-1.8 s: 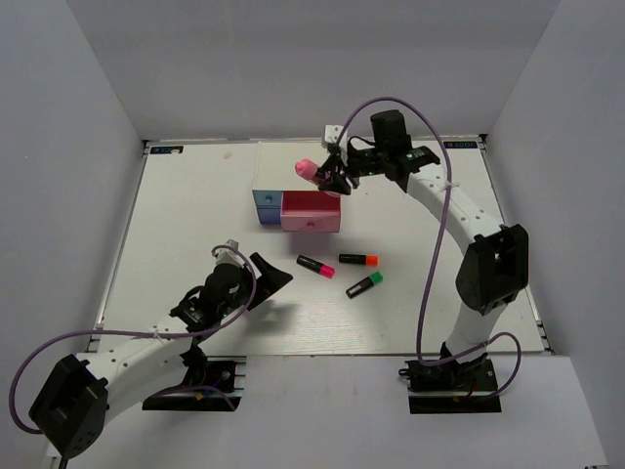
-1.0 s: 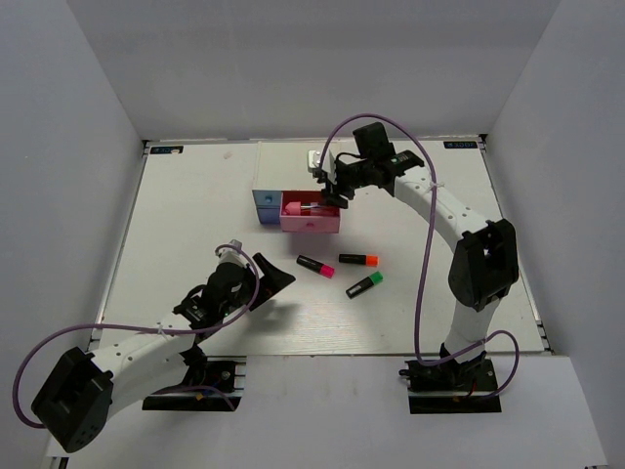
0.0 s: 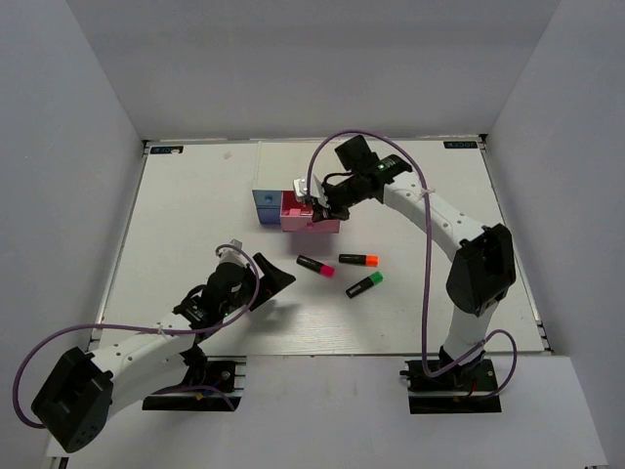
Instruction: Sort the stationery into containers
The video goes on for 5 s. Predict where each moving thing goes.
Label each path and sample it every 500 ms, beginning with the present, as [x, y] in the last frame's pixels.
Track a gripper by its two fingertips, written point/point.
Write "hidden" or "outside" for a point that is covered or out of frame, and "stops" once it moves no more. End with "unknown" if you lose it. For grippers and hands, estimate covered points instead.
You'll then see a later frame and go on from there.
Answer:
small pink drawer: [311, 211] [311, 207] [311, 200] [312, 197] [312, 196] [312, 196] [312, 196] [312, 196] [312, 196] [307, 195] [304, 194]
robot's left gripper: [274, 290]/[293, 277] [274, 291]/[293, 278] [274, 291]/[293, 279] [276, 289]/[294, 277] [284, 265]/[287, 263] [292, 242]/[303, 232] [296, 226]/[304, 217] [297, 224]/[302, 217] [298, 220]/[304, 213] [295, 218]/[300, 211] [291, 218]/[295, 212]
robot's right gripper: [312, 221]/[312, 221] [312, 216]/[312, 216] [313, 202]/[313, 202] [314, 196]/[314, 196] [318, 227]/[319, 210] [350, 256]/[356, 235] [367, 241]/[373, 228] stops

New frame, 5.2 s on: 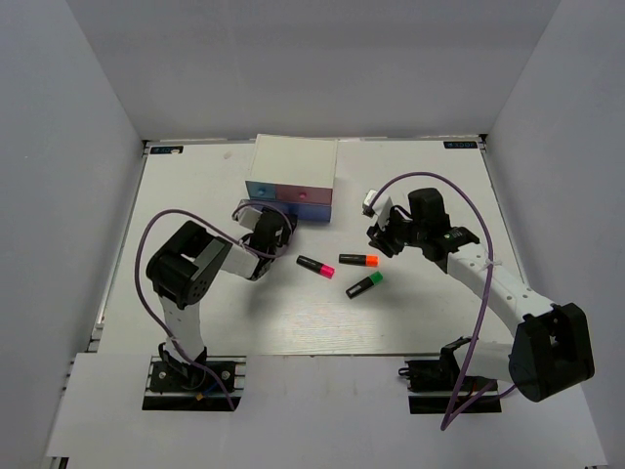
robot's left gripper: [289, 221]/[293, 215] [285, 226]/[291, 216] [288, 217]/[294, 207] [290, 215]/[294, 209] [293, 213]/[295, 210] [290, 223]/[292, 219] [287, 221]/[292, 214] [287, 212]/[291, 207] [288, 210]/[292, 205] [290, 208]/[294, 202] [291, 207]/[295, 200]

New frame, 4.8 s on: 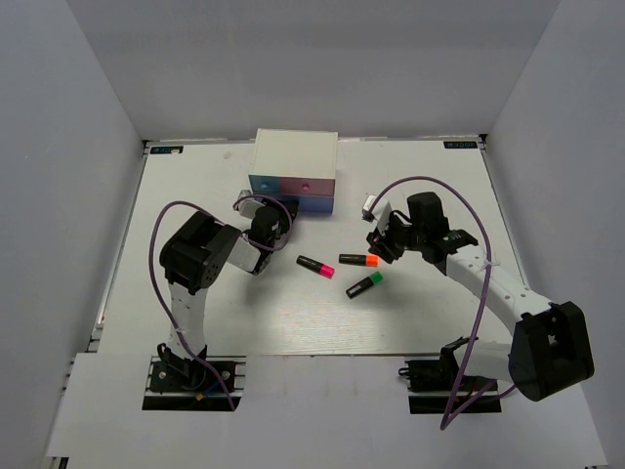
orange-capped black highlighter: [358, 260] [358, 260] [358, 260] [358, 260] [358, 260] [358, 260] [358, 260] [358, 260] [358, 260] [356, 257] [344, 242]
robot's left gripper: [290, 208]/[295, 200] [293, 205]/[295, 201] [291, 208]/[293, 204] [290, 215]/[292, 212] [289, 226]/[292, 222] [284, 239]/[294, 226] [275, 250]/[288, 240] [250, 266]/[272, 252] [246, 276]/[268, 260] stops
robot's right gripper: [369, 249]/[376, 236] [369, 250]/[376, 237] [369, 250]/[375, 237] [367, 252]/[374, 237] [363, 248]/[372, 230] [362, 251]/[371, 231] [360, 264]/[363, 243] [355, 266]/[357, 246] [358, 269]/[361, 251] [358, 263]/[359, 256] [338, 235]/[339, 226]

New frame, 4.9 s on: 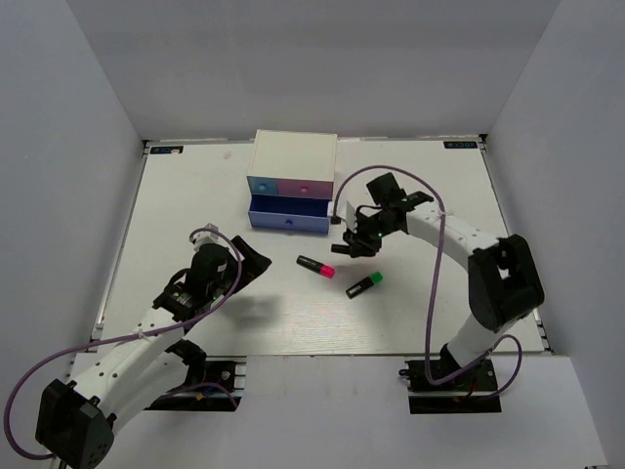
orange-capped black highlighter: [352, 250] [323, 222] [302, 202] [299, 203] [298, 205] [296, 208] [295, 208] hidden hidden hidden [295, 208]
robot's left gripper: [246, 276]/[268, 260] [249, 275]/[271, 259] [259, 271]/[278, 255] [262, 272]/[281, 255] [264, 273]/[283, 256] [268, 276]/[285, 258] [286, 262]/[298, 247] [305, 274]/[320, 254] [305, 277]/[320, 260] [306, 277]/[319, 262] [304, 281]/[310, 274]
robot's right gripper: [350, 255]/[351, 247] [298, 205]/[299, 195] [297, 201]/[298, 192] [300, 202]/[302, 193] [299, 204]/[302, 192] [302, 202]/[302, 202] [338, 208]/[344, 196] [370, 214]/[379, 204] [383, 219]/[394, 209] [384, 222]/[395, 213] [380, 229]/[399, 213]

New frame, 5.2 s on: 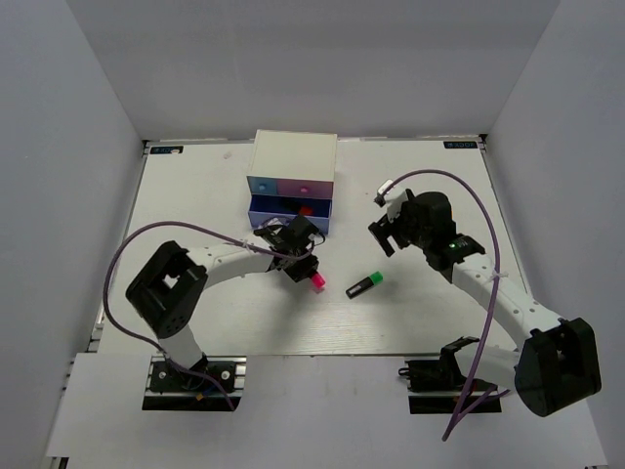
pink-capped black highlighter: [311, 271] [310, 229] [302, 212] [300, 205] [303, 208] stops
green-capped black highlighter: [364, 285] [364, 285] [364, 285] [364, 285] [364, 285] [364, 285] [364, 285] [364, 285] [364, 285] [357, 267] [321, 209]
robot's left gripper: [307, 273]/[314, 267] [310, 225]/[317, 219] [298, 216]/[302, 208] [298, 205]/[302, 197] [298, 208]/[302, 198] [294, 209]/[300, 188] [286, 219]/[286, 217] [257, 276]/[266, 261] [251, 283]/[260, 266] stops
robot's right gripper: [376, 236]/[397, 214] [377, 242]/[381, 237] [378, 247]/[383, 240] [378, 248]/[383, 241] [376, 254]/[385, 241] [370, 283]/[376, 256] [372, 296]/[369, 282] [368, 293]/[361, 272] [369, 296]/[362, 278] [361, 277]/[358, 268] [313, 205]/[314, 196]

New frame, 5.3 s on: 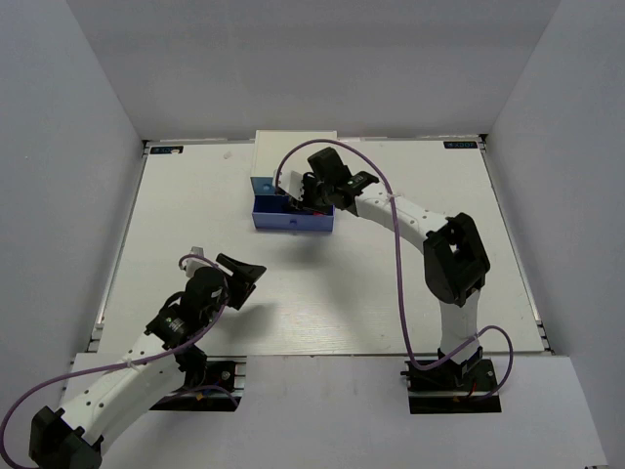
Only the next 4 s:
robot's left gripper: [254, 284]/[263, 268] [255, 284]/[265, 268] [257, 286]/[267, 269] [257, 286]/[267, 270] [256, 287]/[267, 272] [255, 287]/[267, 272] [254, 286]/[267, 270] [255, 283]/[270, 266] [258, 256]/[276, 244]
robot's right gripper: [308, 206]/[310, 197] [312, 205]/[314, 193] [305, 209]/[305, 209] [305, 226]/[305, 226] [305, 215]/[305, 215] [302, 210]/[302, 210] [302, 205]/[302, 205] [308, 215]/[309, 214] [316, 214]/[333, 185]

